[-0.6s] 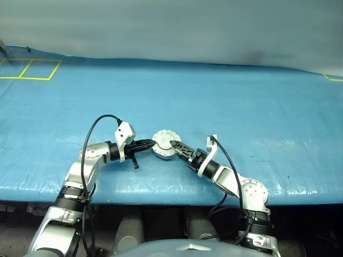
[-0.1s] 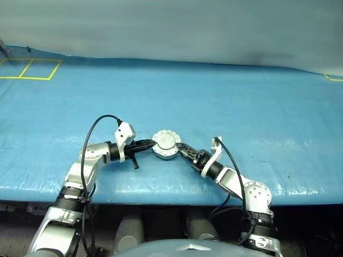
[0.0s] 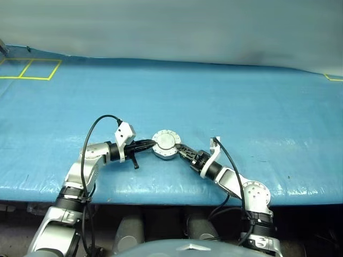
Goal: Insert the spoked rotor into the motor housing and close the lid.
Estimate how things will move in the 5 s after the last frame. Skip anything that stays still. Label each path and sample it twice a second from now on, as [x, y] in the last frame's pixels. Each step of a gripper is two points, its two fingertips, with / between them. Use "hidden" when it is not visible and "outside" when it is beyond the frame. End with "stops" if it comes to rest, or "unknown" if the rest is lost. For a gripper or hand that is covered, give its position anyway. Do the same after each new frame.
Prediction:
round silver motor housing: [166, 145] [171, 139] [176, 133] [181, 119] [176, 102] [168, 107] [164, 111] [155, 115] [124, 117] [104, 116] [100, 118]
left gripper: [156, 142]/[154, 144] [153, 133]/[153, 135] [150, 125]/[152, 126] [149, 117]/[154, 120] [157, 110]/[159, 118] [165, 107]/[166, 116] [170, 104]/[169, 115] [161, 107]/[161, 117] [128, 108]/[130, 118] [108, 106]/[110, 115] [78, 101]/[81, 110]
right gripper: [175, 145]/[175, 150] [181, 139]/[181, 144] [187, 134]/[186, 139] [193, 120]/[192, 126] [190, 104]/[189, 111] [183, 108]/[182, 115] [179, 112]/[179, 118] [179, 113]/[181, 119] [173, 133]/[182, 129] [167, 148]/[176, 139] [168, 143]/[178, 135]

